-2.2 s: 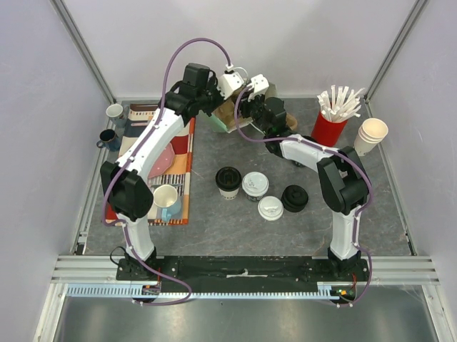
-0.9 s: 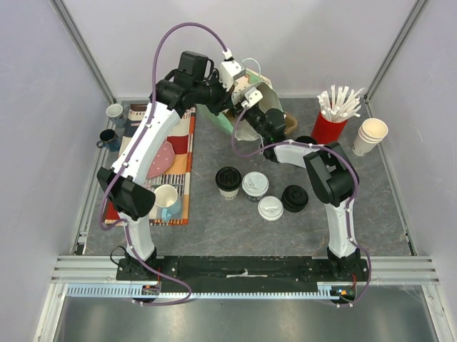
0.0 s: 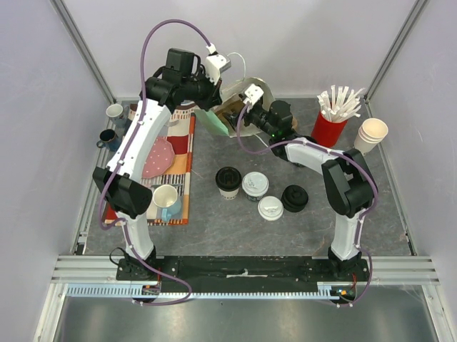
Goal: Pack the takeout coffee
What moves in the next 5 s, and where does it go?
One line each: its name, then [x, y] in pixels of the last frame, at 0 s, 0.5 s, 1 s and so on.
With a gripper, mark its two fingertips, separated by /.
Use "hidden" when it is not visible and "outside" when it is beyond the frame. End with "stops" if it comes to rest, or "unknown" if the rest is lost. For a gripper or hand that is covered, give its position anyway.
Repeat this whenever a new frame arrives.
green paper bag: [235, 109] [233, 115] [233, 118] [233, 119] [228, 120] [225, 121] [225, 122] [227, 118] [230, 126] [231, 123] [231, 119]
brown cardboard cup carrier: [235, 115] [234, 120] [235, 122] [234, 124] [231, 123] [228, 122] [229, 123] [230, 122] [230, 124] [231, 127] [233, 127]
robot's left gripper: [222, 102]/[222, 102] [222, 108]/[222, 108] [218, 105]/[218, 105] [214, 96]/[214, 96] [212, 113]/[212, 113] [215, 112]/[215, 112] [217, 113]/[217, 113] [215, 110]/[215, 110] [217, 104]/[217, 104] [215, 101]/[215, 101] [214, 100]/[214, 100]
robot's right gripper: [224, 114]/[239, 96] [229, 115]/[234, 108] [227, 119]/[235, 110] [235, 114]/[242, 111] [229, 125]/[234, 122] [229, 120]/[236, 116] [216, 124]/[228, 111] [229, 128]/[235, 109] [232, 134]/[238, 115] [233, 131]/[241, 111] [230, 124]/[239, 104]

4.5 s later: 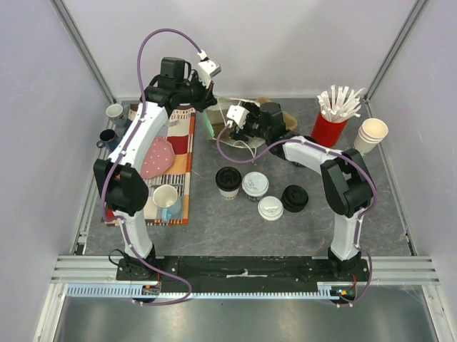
green paper bag: [231, 123] [231, 119] [231, 119] [231, 116] [231, 114] [233, 117] [234, 118] [234, 117] [232, 112] [231, 106] [230, 102]
brown cardboard cup carrier: [231, 127] [233, 127] [232, 128] [231, 127] [231, 119] [231, 113] [232, 114] [231, 114] [229, 111] [226, 109] [226, 104]
robot's left gripper: [215, 101]/[215, 101] [214, 100]/[214, 100] [215, 102]/[215, 102] [215, 102]/[215, 102] [216, 101]/[216, 101] [220, 104]/[220, 104] [222, 108]/[222, 108] [223, 107]/[223, 107] [222, 103]/[222, 103] [220, 100]/[220, 100] [216, 90]/[216, 90]
robot's right gripper: [233, 131]/[241, 110] [230, 125]/[239, 105] [232, 124]/[244, 102] [225, 110]/[239, 90] [233, 120]/[240, 103] [232, 131]/[234, 110] [235, 126]/[236, 106] [237, 120]/[237, 117] stops

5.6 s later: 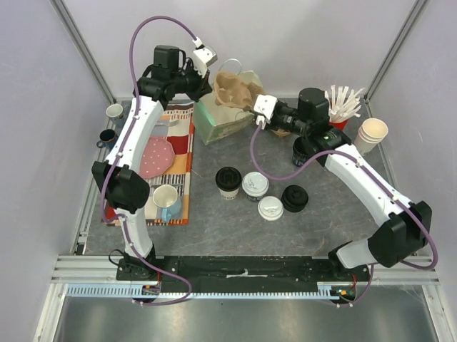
green paper bag: [228, 108] [228, 111] [234, 100] [252, 84] [245, 94] [238, 104] [232, 115] [228, 124] stops
brown cardboard cup carrier: [236, 91] [242, 73] [263, 50] [327, 33] [320, 39] [310, 46] [299, 51] [273, 53] [231, 67] [223, 84] [225, 94]
robot's left gripper: [212, 90]/[212, 90] [215, 92]/[215, 92] [214, 86]/[214, 86] [230, 69]/[230, 69] [226, 80]/[226, 80] [206, 78]/[206, 78] [211, 96]/[211, 96] [212, 107]/[212, 107] [206, 103]/[213, 106] [199, 100]/[209, 104] [197, 96]/[203, 99]
robot's right gripper: [251, 110]/[251, 110] [249, 92]/[249, 92] [269, 76]/[269, 76] [325, 65]/[325, 65] [315, 69]/[315, 69] [309, 76]/[309, 76] [303, 79]/[303, 79] [282, 77]/[282, 77] [245, 83]/[245, 83] [237, 98]/[237, 98] [242, 105]/[242, 105]

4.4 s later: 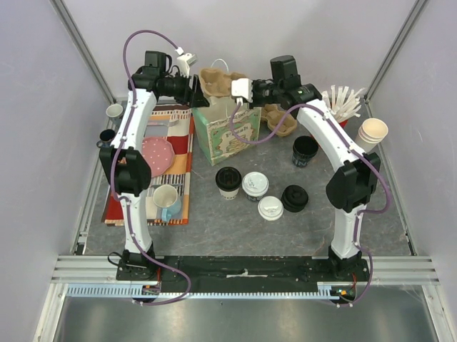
brown cardboard cup carrier: [223, 83] [225, 93] [226, 97] [227, 97] [229, 98] [229, 98] [229, 94] [225, 84] [225, 85] [228, 95] [228, 101]
robot's left gripper: [200, 101]/[209, 105] [197, 96]/[203, 99] [184, 70]/[192, 74] [222, 75]/[223, 96] [208, 69]/[219, 81] [203, 89]/[213, 93] [209, 92]/[209, 92] [203, 86]/[203, 86] [203, 84]/[203, 84] [206, 90]/[206, 90] [207, 96]/[207, 96]
robot's right gripper: [238, 96]/[238, 96] [241, 104]/[241, 104] [242, 104]/[242, 104] [243, 105]/[243, 105] [245, 107]/[245, 107] [244, 106]/[244, 106] [245, 114]/[243, 97] [250, 108]/[257, 81] [270, 41]/[295, 25] [224, 70]/[245, 63] [223, 94]/[239, 90]

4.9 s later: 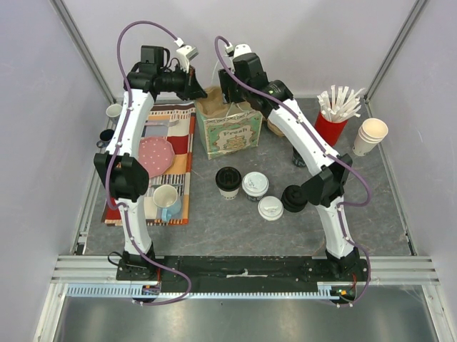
brown cardboard cup carrier: [228, 101] [228, 102] [230, 100] [233, 100] [235, 95] [238, 90] [237, 101] [235, 105] [234, 103] [235, 99] [238, 89]
robot's left gripper: [207, 95]/[207, 95] [208, 96]/[208, 96] [208, 97]/[208, 97] [212, 99]/[212, 99] [216, 94]/[216, 94] [217, 88]/[217, 88] [215, 98]/[215, 98] [212, 98]/[212, 98] [213, 96]/[213, 96] [212, 90]/[214, 92] [212, 86]/[216, 90]
robot's right gripper: [223, 94]/[240, 90] [214, 95]/[235, 90] [235, 78]/[259, 71] [242, 90]/[265, 89] [258, 71]/[279, 77] [251, 57]/[272, 61] [236, 74]/[255, 73] [230, 97]/[244, 93] [228, 97]/[237, 94] [227, 93]/[236, 90] [231, 87]/[240, 85]

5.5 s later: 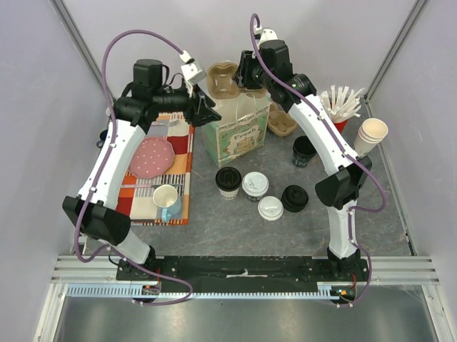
brown cardboard cup carrier: [238, 80] [237, 79] [236, 96] [233, 90] [229, 90] [235, 112] [241, 122] [241, 128] [239, 132] stops
robot's left gripper: [216, 105]/[222, 117] [226, 121]/[231, 135] [225, 145]/[225, 145] [222, 138]/[222, 138] [225, 133]/[225, 133] [225, 139]/[225, 139] stops
robot's right gripper: [234, 77]/[244, 77] [234, 77]/[243, 76] [234, 92]/[244, 91] [231, 88]/[241, 87] [225, 77]/[235, 75] [230, 110]/[240, 107] [238, 116]/[248, 114] [235, 122]/[245, 120] [233, 130]/[242, 128] [228, 131]/[243, 127] [222, 121]/[245, 115]

